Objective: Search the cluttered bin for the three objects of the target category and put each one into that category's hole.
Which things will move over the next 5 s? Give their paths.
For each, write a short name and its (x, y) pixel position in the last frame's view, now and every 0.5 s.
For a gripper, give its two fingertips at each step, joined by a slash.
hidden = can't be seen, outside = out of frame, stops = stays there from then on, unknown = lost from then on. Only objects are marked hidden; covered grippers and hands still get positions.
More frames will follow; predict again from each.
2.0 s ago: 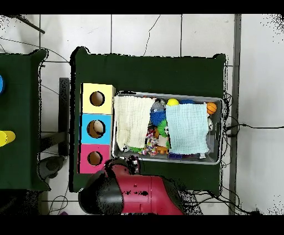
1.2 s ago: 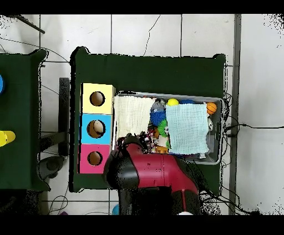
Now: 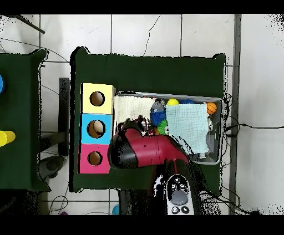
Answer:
gripper: (133, 118)/(142, 116) (133, 111)/(142, 108) (133, 108)/(142, 105) (138, 109)/(147, 106) (138, 107)/(146, 105) (138, 106)/(146, 105) (137, 107)/(145, 105) (137, 107)/(145, 106) (139, 107)/(143, 106) stops

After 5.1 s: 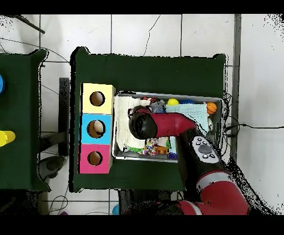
cream cloth: (132, 122) (129, 122) (131, 122) (133, 124) (132, 128) (131, 135) (129, 140) stops
gripper: (139, 107)/(140, 107) (128, 105)/(128, 105) (135, 105)/(135, 105) (147, 112)/(147, 112) (144, 125)/(144, 125) (135, 143)/(135, 143) (132, 150)/(134, 150) (131, 152)/(140, 148) (132, 137)/(140, 133) (128, 116)/(136, 112) (132, 105)/(141, 101)

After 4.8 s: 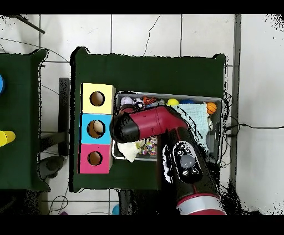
gripper: (130, 107)/(138, 103) (139, 103)/(148, 99) (149, 106)/(157, 103) (153, 108)/(161, 105) (154, 109)/(162, 107) (153, 105)/(162, 103) (150, 101)/(158, 99) (146, 100)/(154, 98) (142, 100)/(150, 97) stops

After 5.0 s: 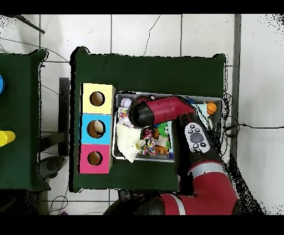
gripper: (142, 101)/(149, 97) (144, 101)/(152, 97) (147, 102)/(154, 98) (148, 101)/(155, 98) (153, 101)/(161, 98) (151, 104)/(159, 101) (152, 104)/(159, 102) (151, 102)/(159, 100) (150, 101)/(158, 99) (150, 101)/(158, 100) (153, 100)/(154, 100)

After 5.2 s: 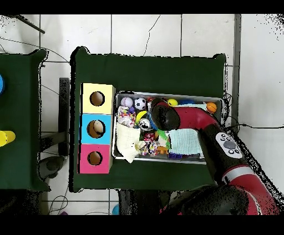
red-orange snack packet: (152, 102) (152, 103) (149, 109) (142, 116) (129, 125) (121, 133) (115, 144) (106, 159) (98, 167) (93, 169) (92, 170)
gripper: (153, 100)/(154, 100) (152, 100)/(153, 100) (149, 108)/(150, 107) (147, 115)/(149, 114) (131, 119)/(132, 118) (121, 130)/(122, 130) (116, 137)/(117, 136) (109, 157)/(110, 157) (101, 169)/(102, 168) (96, 168)/(97, 167) (93, 169)/(94, 168)

